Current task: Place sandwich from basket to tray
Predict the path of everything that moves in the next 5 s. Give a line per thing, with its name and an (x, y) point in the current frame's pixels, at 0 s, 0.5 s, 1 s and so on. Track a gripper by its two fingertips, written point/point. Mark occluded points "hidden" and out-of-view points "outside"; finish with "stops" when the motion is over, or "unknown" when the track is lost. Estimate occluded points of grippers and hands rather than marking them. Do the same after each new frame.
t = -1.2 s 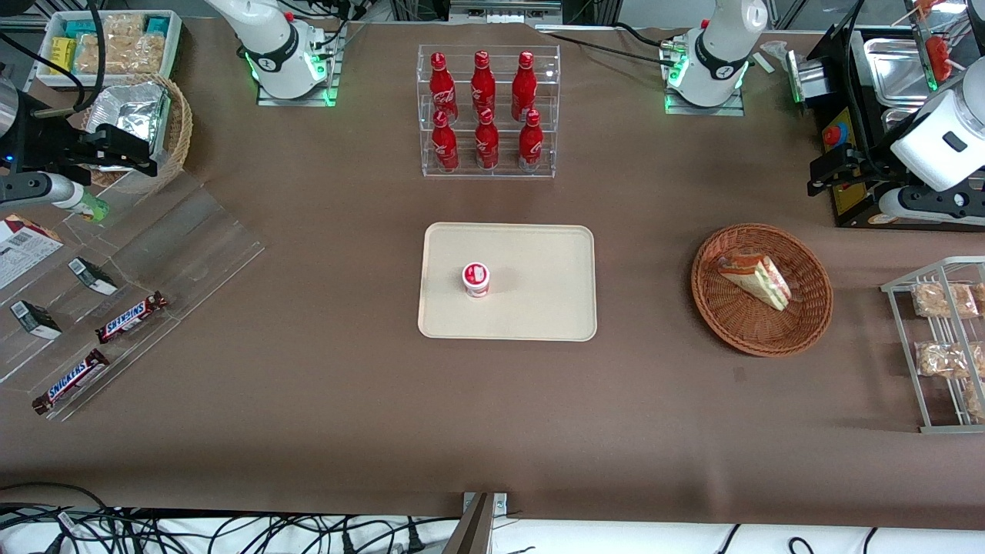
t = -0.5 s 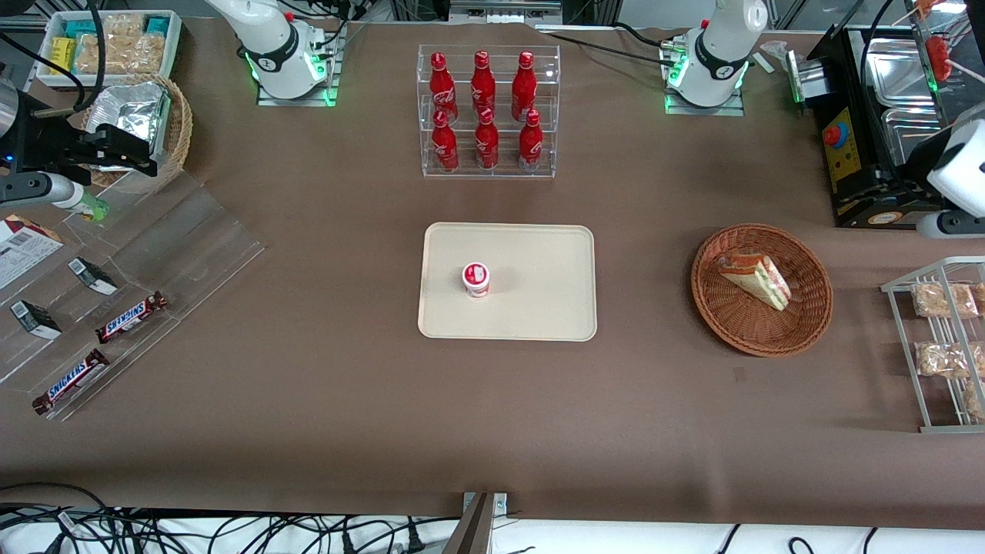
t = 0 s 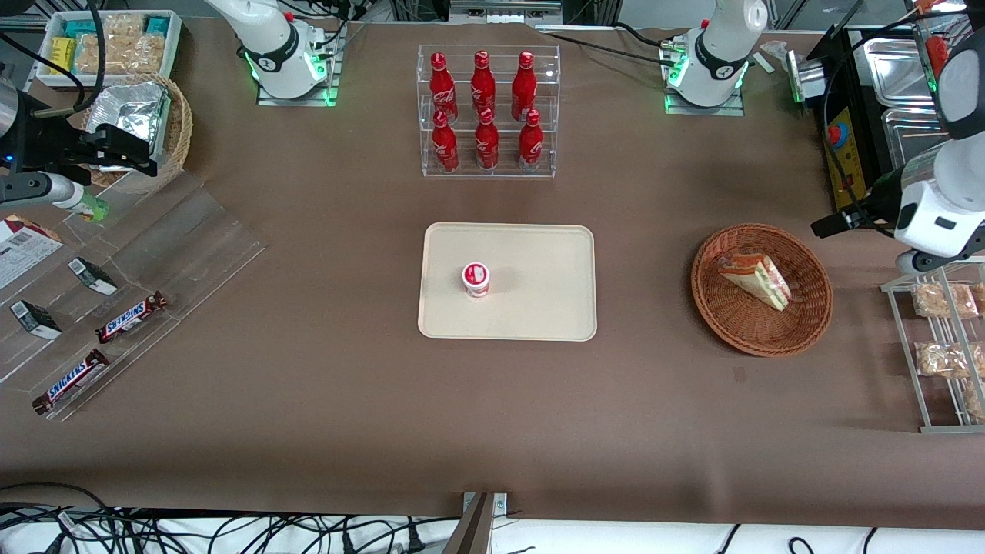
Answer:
wrapped triangular sandwich: (757, 280) (757, 280) (757, 280) (757, 280) (757, 280) (758, 280) (760, 279) (770, 275) (771, 267) (708, 266) (631, 266)
gripper: (815, 230)/(864, 209) (792, 265)/(827, 236) (776, 278)/(802, 246) (764, 285)/(788, 254) (753, 293)/(775, 263) (751, 291)/(776, 264) (755, 286)/(768, 270) (773, 277)/(782, 268) (788, 269)/(798, 265) (701, 258)/(710, 256) (617, 246)/(627, 247)

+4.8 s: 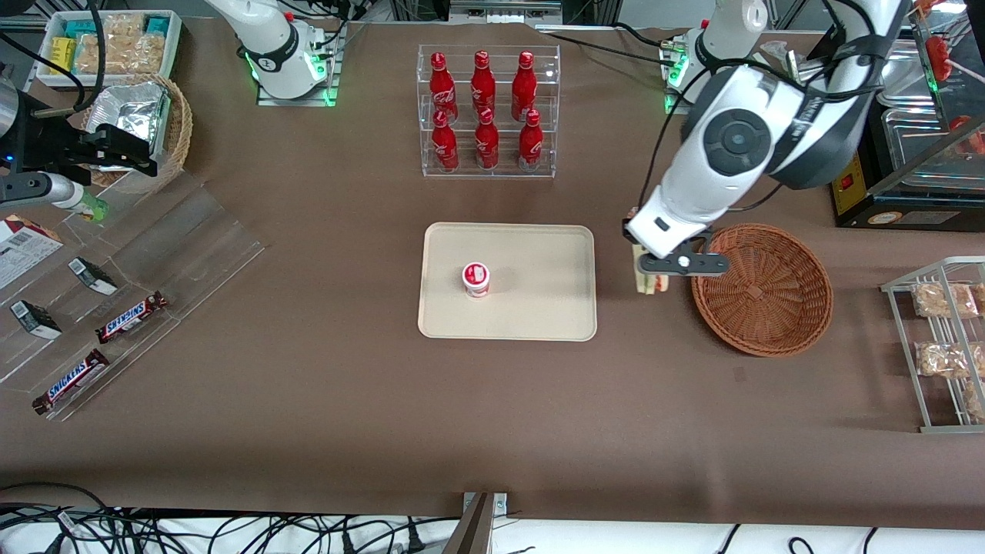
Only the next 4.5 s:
wrapped triangular sandwich: (651, 265) (590, 270) (564, 274) stops
gripper: (647, 247)/(657, 247) (568, 254)/(577, 255) (557, 262)/(565, 263) (554, 269)/(562, 270) (553, 270)/(562, 271) (537, 273)/(574, 275) (575, 289)/(622, 286) (656, 307)/(707, 292) (700, 292)/(753, 277) (770, 259)/(829, 250)

